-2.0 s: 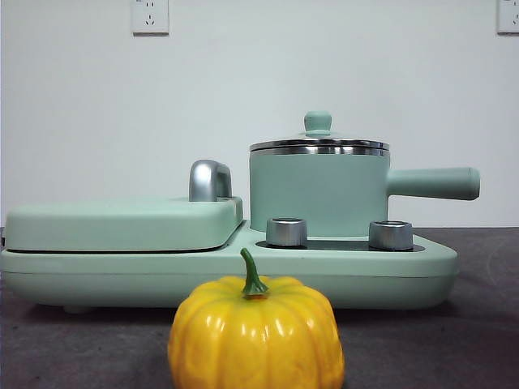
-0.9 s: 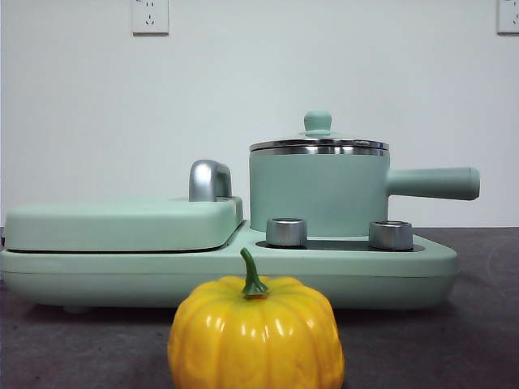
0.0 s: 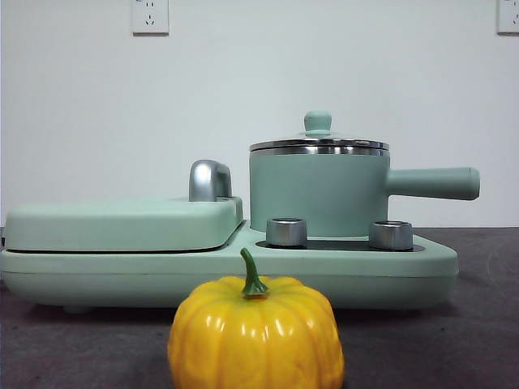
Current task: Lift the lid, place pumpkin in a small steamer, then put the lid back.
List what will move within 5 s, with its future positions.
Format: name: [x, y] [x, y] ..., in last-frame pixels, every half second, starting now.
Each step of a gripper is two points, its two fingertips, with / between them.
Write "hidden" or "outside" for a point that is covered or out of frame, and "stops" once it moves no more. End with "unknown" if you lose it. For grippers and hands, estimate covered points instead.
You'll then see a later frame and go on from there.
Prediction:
left gripper: outside outside [49, 33]/[44, 38] [74, 47]/[64, 54] [101, 44]/[77, 56] [176, 48]/[153, 62] [250, 72]/[224, 84] [292, 91]/[265, 101] [321, 100]/[295, 108] [335, 119]/[310, 126] [337, 128]/[312, 133]
right gripper: outside outside [495, 38]/[500, 42] [476, 63]/[486, 66] [473, 69]/[498, 67] [466, 65]/[493, 65] stops

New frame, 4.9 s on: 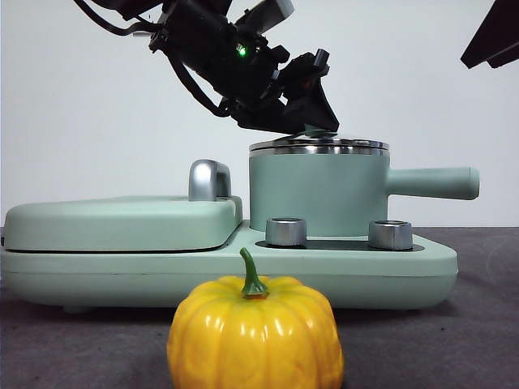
glass lid with green knob: [319, 136] [319, 136] [311, 118] [280, 92] [216, 74] [126, 75] [69, 61] [56, 57] [52, 57] [49, 58] [48, 58]
yellow pumpkin: [255, 339] [255, 339] [255, 339] [255, 339] [255, 339] [255, 339] [255, 339] [255, 339] [255, 339] [256, 340] [292, 314]
left gripper: [337, 128]/[311, 133] [335, 128]/[316, 131] [325, 105]/[309, 109] [296, 73]/[277, 77] [234, 50]/[215, 54] [150, 51]/[128, 53] [95, 36]/[74, 39] [83, 31]/[62, 34] [80, 31]/[59, 35] stops
right gripper: [465, 63]/[492, 65] [465, 63]/[492, 65] [465, 63]/[492, 65] [465, 63]/[492, 65] [464, 63]/[492, 65] [446, 57]/[471, 62] [375, 103]/[392, 110] [302, 191]/[322, 185] [258, 281]/[280, 256] [242, 357]/[266, 312] [273, 340]/[310, 298]

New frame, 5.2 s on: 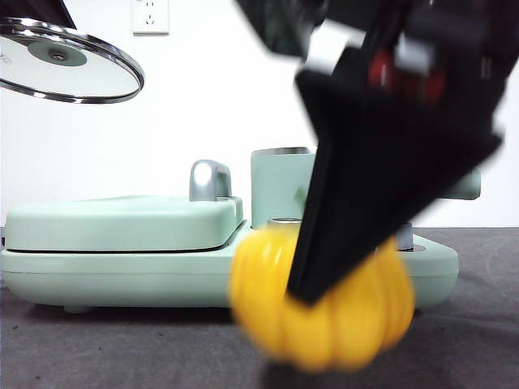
glass lid with green knob: [48, 58] [48, 58] [48, 58] [48, 58] [48, 58] [48, 58] [48, 58] [48, 58] [47, 59] [42, 66] [68, 58]
yellow pumpkin: [321, 292] [427, 154] [434, 47] [352, 59] [319, 109] hidden hidden hidden hidden hidden hidden
left gripper: [76, 32]/[55, 36] [76, 32]/[55, 36] [76, 32]/[55, 36] [76, 32]/[55, 36] [76, 32]/[55, 36] [76, 32]/[55, 36] [76, 32]/[55, 36] [76, 32]/[55, 36] [76, 33]/[55, 36] [71, 39]/[50, 42] [94, 30]/[73, 33]
right gripper: [300, 298]/[345, 267] [389, 148]/[472, 131] [394, 30]/[476, 31] [319, 52]/[386, 57] [290, 122]/[344, 122] [287, 179]/[332, 180] [289, 198]/[332, 199] [284, 193]/[332, 195] [290, 132]/[335, 135] [327, 84]/[376, 90] [427, 70]/[471, 80]

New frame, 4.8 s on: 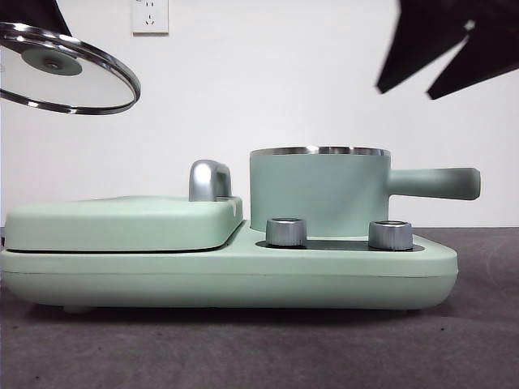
glass lid with green knob: [43, 66] [100, 48] [213, 70] [269, 105] [303, 117] [319, 121] [321, 130] [317, 132] [317, 133] [318, 132] [321, 136]
left gripper: [72, 39]/[51, 42] [122, 20]/[102, 23] [229, 44]/[211, 48] [285, 86]/[267, 91] [317, 100]/[301, 105] [334, 106]/[317, 110] [337, 116]/[321, 120] [333, 121]/[317, 125] [332, 124]/[317, 127] [333, 124]/[318, 127] [336, 127]/[320, 130]
right gripper: [380, 90]/[431, 96] [483, 46]/[517, 61] outside outside outside outside outside outside outside outside outside

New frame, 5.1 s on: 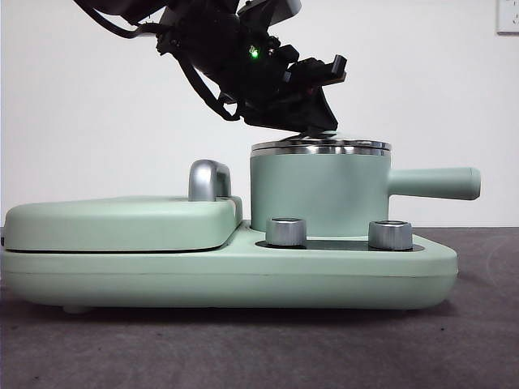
left gripper: [337, 127]/[320, 130] [338, 127]/[311, 131] [315, 106]/[281, 114] [253, 64]/[215, 84] [156, 45]/[116, 71] [65, 56]/[23, 81] [50, 70]/[7, 95] [43, 72]/[14, 90] [30, 79]/[25, 84] [29, 78]/[25, 84] [6, 53]/[1, 61]
right gripper: outside outside outside outside [433, 83]/[483, 108] [390, 109]/[439, 130] [384, 109]/[433, 128] [388, 105]/[422, 119] [400, 106]/[405, 110] stops

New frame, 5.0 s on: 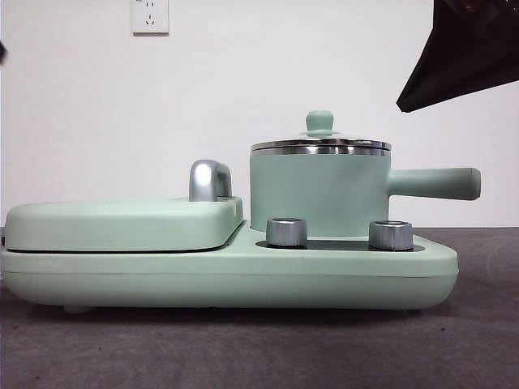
right gripper: [400, 106]/[405, 110] [400, 106]/[405, 110] [400, 106]/[405, 110] [399, 106]/[405, 110] [399, 105]/[405, 109] [402, 102]/[408, 106] [421, 90]/[427, 94] [500, 49]/[503, 53] outside outside outside

